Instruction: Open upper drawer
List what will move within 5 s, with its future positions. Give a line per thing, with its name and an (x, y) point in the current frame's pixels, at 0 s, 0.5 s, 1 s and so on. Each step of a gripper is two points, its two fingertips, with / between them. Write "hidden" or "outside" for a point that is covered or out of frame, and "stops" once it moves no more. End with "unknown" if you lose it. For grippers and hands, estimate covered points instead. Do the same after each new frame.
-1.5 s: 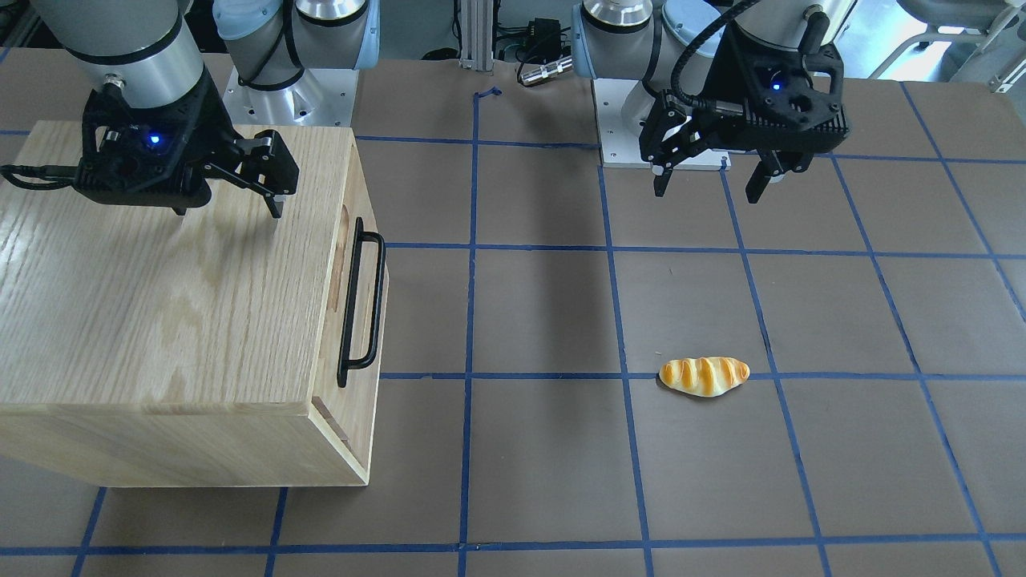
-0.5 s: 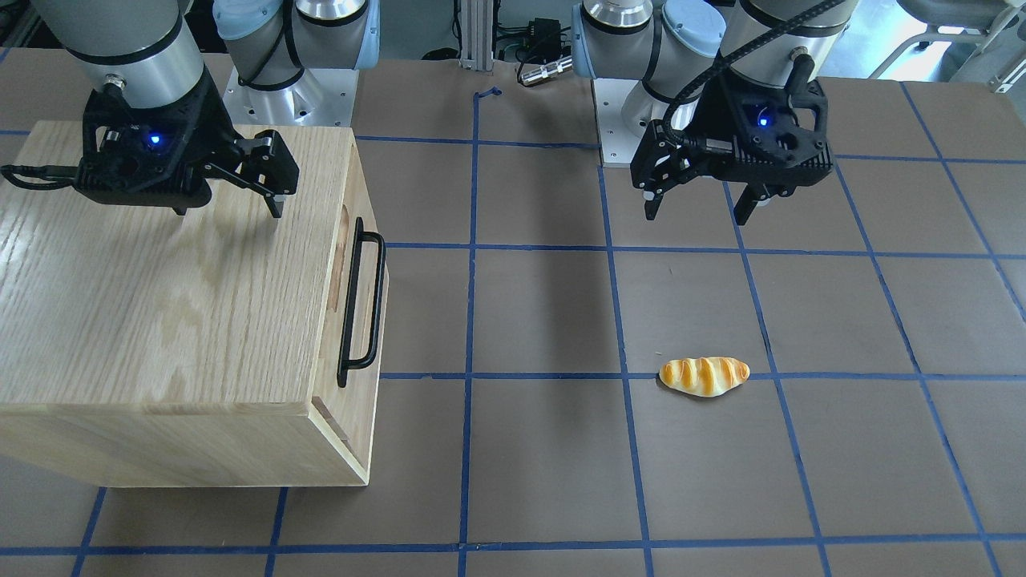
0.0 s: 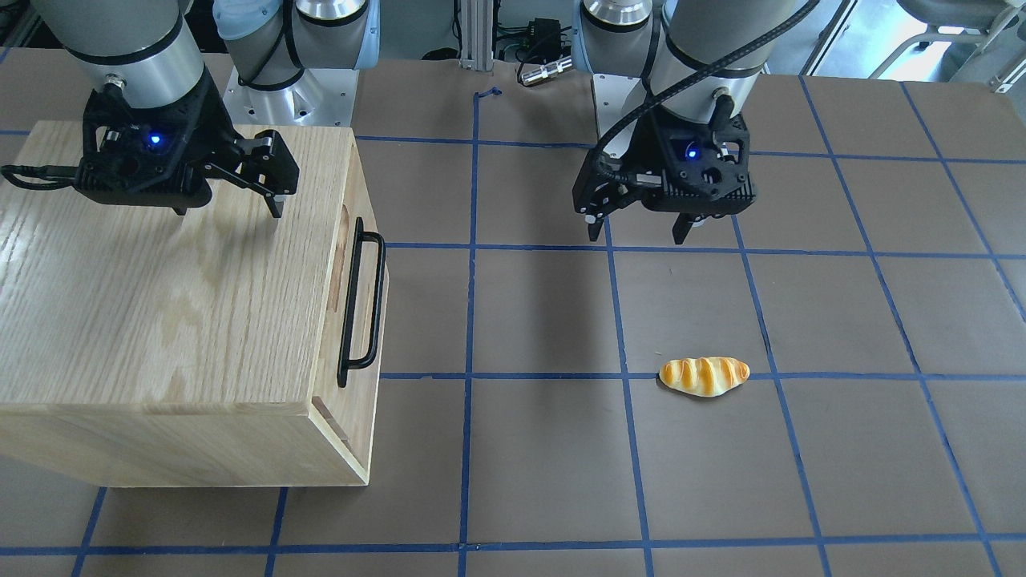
robot's left gripper: (670, 239)/(593, 237) (557, 268)/(488, 262) (468, 296)/(400, 296) (432, 300)/(365, 303) (430, 301)/(364, 304) (447, 307)/(378, 300) (463, 310)/(393, 299) (461, 306)/(393, 299) (448, 302)/(381, 299) (444, 302)/(378, 300) (435, 300)/(370, 299)

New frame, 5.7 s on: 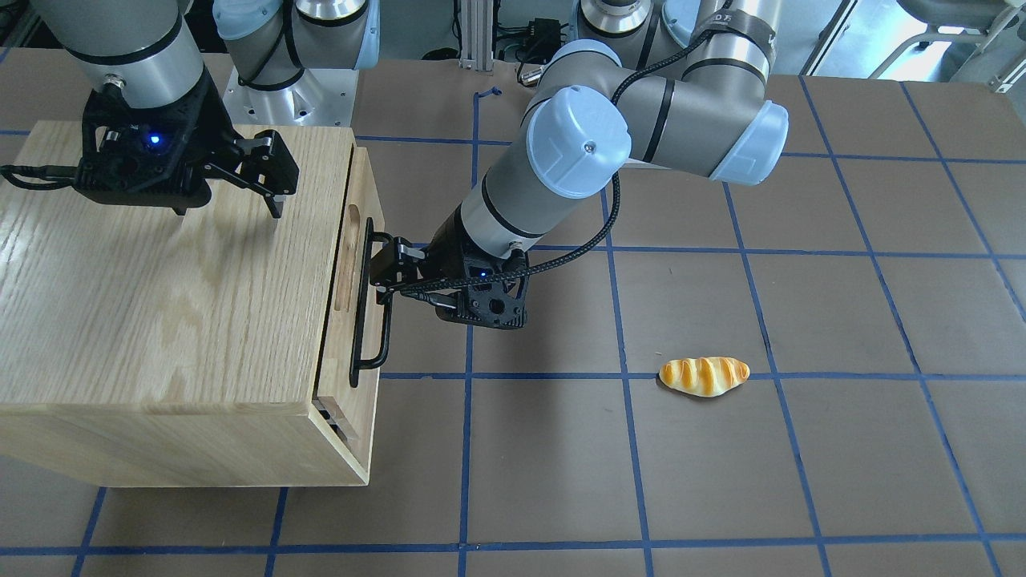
wooden upper drawer with black handle: (229, 288) (235, 288) (250, 288) (265, 288) (278, 288) (285, 288) (296, 288) (306, 288) (312, 288) (323, 288) (332, 288)
robot's left gripper: (449, 310)/(382, 300) (457, 312)/(389, 297) (470, 315)/(403, 297) (489, 314)/(423, 294) (503, 312)/(438, 290) (508, 314)/(443, 289) (520, 320)/(455, 293) (527, 324)/(462, 296) (531, 326)/(467, 297) (540, 327)/(477, 297) (551, 328)/(488, 296)

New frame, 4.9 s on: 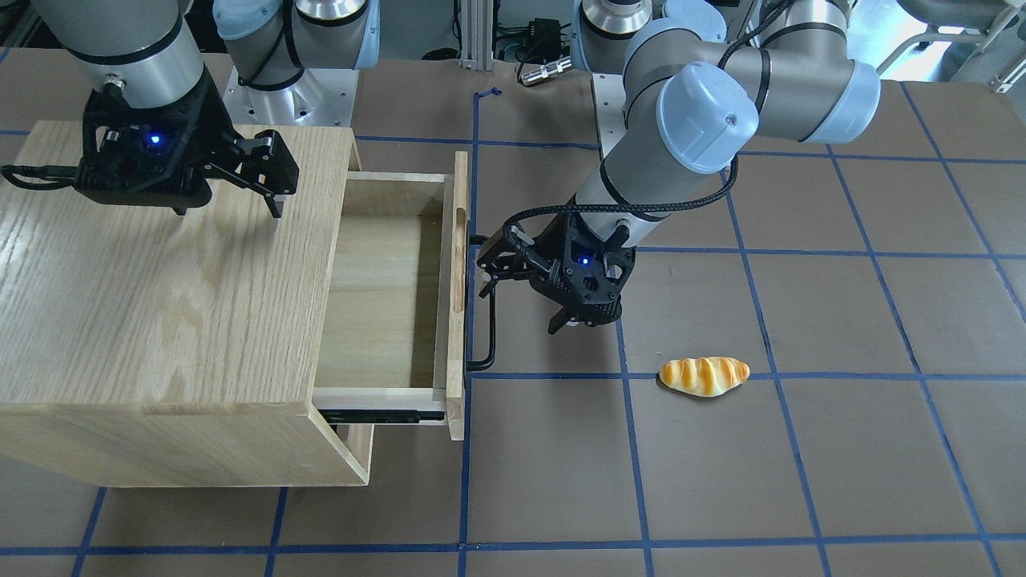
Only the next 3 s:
robot's left gripper: (548, 328)/(486, 295) (565, 330)/(503, 296) (578, 326)/(516, 291) (613, 296)/(546, 263) (729, 204)/(650, 185) (773, 175)/(689, 162) (775, 176)/(691, 169)

